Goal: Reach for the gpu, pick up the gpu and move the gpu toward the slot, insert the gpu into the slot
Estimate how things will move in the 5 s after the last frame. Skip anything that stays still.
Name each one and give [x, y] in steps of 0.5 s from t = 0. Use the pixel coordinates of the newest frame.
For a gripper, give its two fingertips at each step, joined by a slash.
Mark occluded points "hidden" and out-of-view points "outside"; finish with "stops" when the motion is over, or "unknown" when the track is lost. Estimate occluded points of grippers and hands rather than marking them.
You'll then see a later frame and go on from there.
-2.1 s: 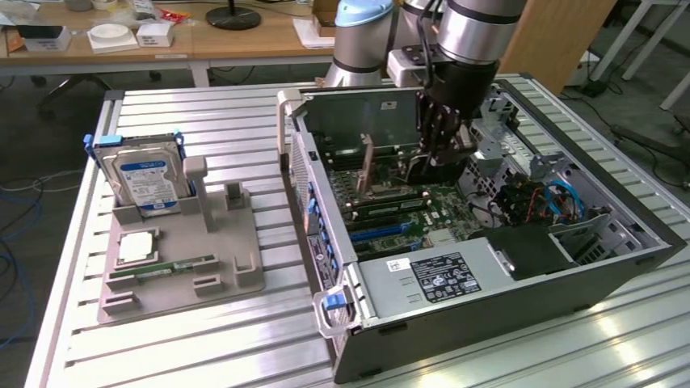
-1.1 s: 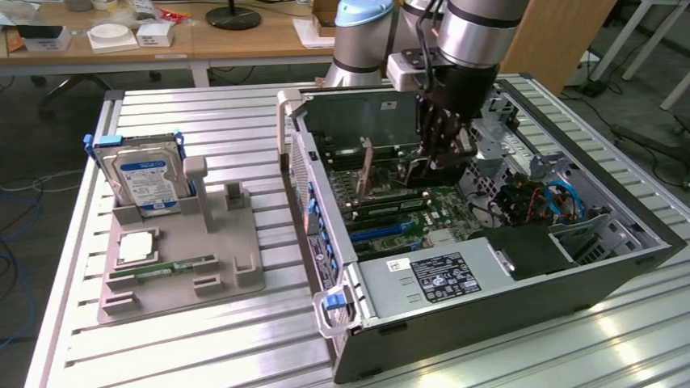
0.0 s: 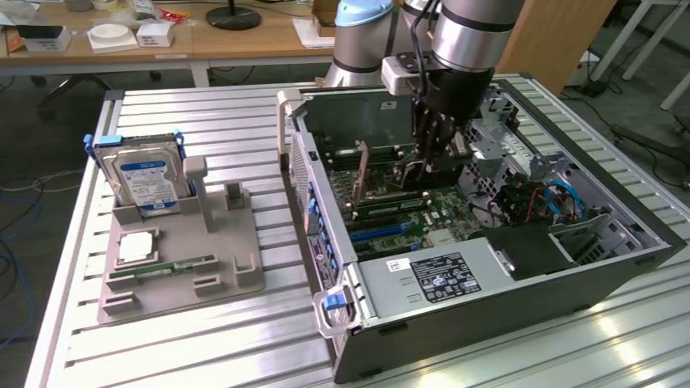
graphics card: [403, 177] [404, 180] [404, 182] [402, 184] [401, 186] [399, 187] [398, 188] [395, 191] [393, 193] stops
gripper: [420, 171]/[424, 179] [420, 173]/[425, 181] [421, 176]/[425, 184] [418, 177]/[422, 185] [415, 178]/[419, 186] [415, 180]/[420, 188] [413, 181]/[417, 189] [410, 183]/[414, 191] [409, 185]/[413, 193] stops

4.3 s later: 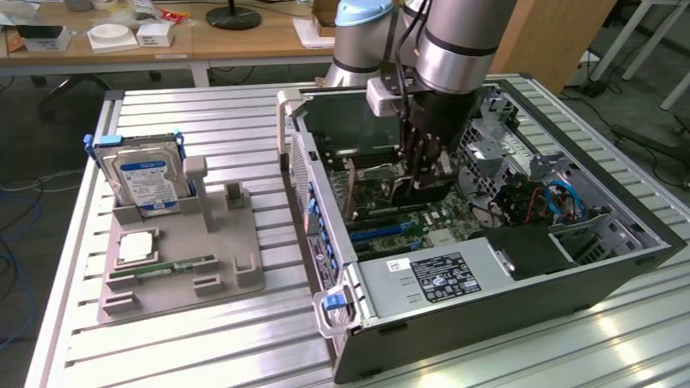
graphics card: [392, 194] [391, 195] [390, 197] [389, 198] [388, 200] [386, 201] [385, 203] [384, 204] stops
gripper: [409, 186]/[413, 194] [407, 188]/[411, 196] [405, 189]/[408, 197] [403, 191]/[407, 199] [403, 192]/[407, 200] [401, 194]/[405, 202] [401, 195]/[405, 203] [401, 196]/[405, 204] [399, 198]/[403, 206] stops

